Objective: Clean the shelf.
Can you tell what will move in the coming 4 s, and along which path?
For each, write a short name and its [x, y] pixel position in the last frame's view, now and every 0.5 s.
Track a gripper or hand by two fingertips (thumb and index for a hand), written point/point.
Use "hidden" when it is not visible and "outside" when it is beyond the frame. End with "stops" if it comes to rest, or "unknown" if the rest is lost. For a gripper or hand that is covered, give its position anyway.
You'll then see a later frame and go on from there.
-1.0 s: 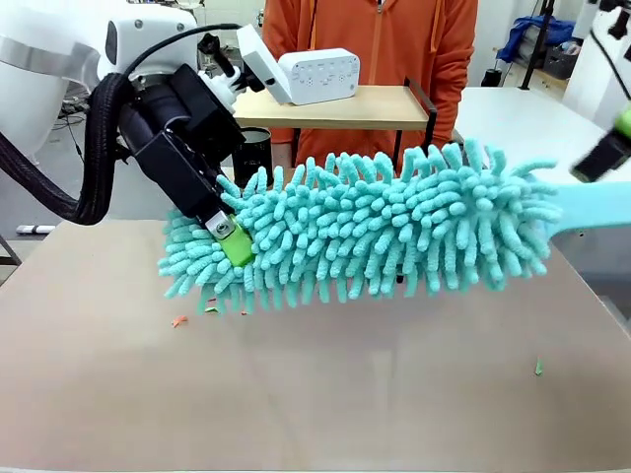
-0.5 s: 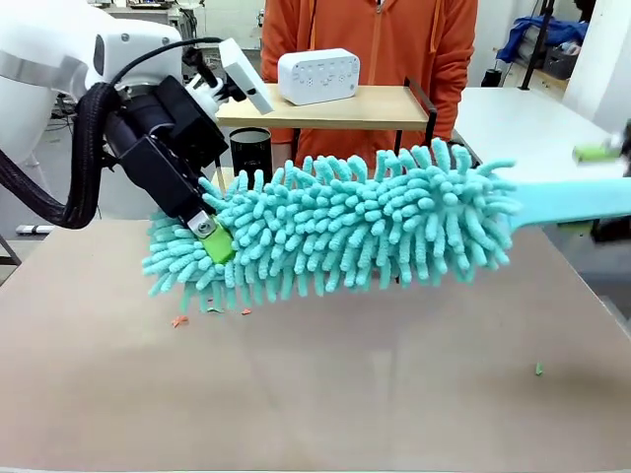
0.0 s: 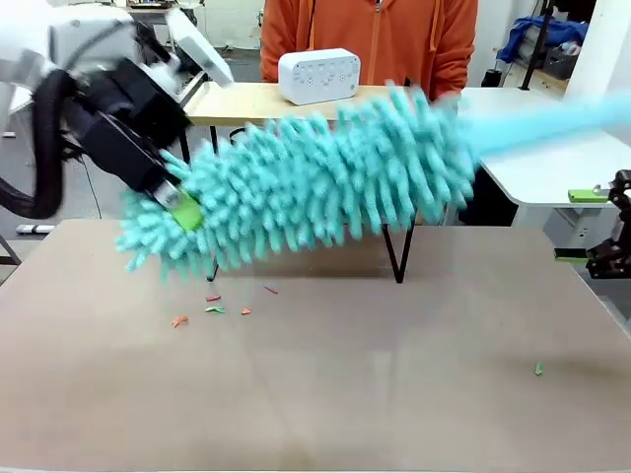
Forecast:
turquoise microfiber duster: [333, 177] [88, 74] [41, 108] [70, 161] [81, 176] [80, 171] [84, 169] [146, 49] [274, 59]
hand on the left: outside outside outside [147, 162]/[153, 174] [139, 149]/[134, 154] [131, 135]/[115, 132] [134, 133]/[118, 130] outside [289, 133]/[293, 146]
hand on the right: outside [408, 211]/[414, 225] [408, 211]/[414, 225] [407, 210]/[413, 224] [404, 206]/[410, 221] [401, 202]/[406, 217] [399, 201]/[404, 216] [397, 191]/[401, 207] [389, 185]/[393, 201]
robot's left gripper: [205, 233]/[217, 238] [13, 72]/[31, 79] [8, 132]/[15, 141] [73, 184]/[76, 193] [72, 184]/[75, 193] [67, 175]/[75, 202] [68, 177]/[78, 211] [103, 171]/[121, 222] [204, 213]/[216, 261]
robot's right gripper: [556, 255]/[568, 199] [557, 248]/[569, 191] [556, 249]/[568, 192] [556, 249]/[568, 192] [556, 249]/[568, 192] [556, 249]/[568, 192] [556, 249]/[568, 192] [547, 251]/[560, 193] [454, 264]/[462, 207]

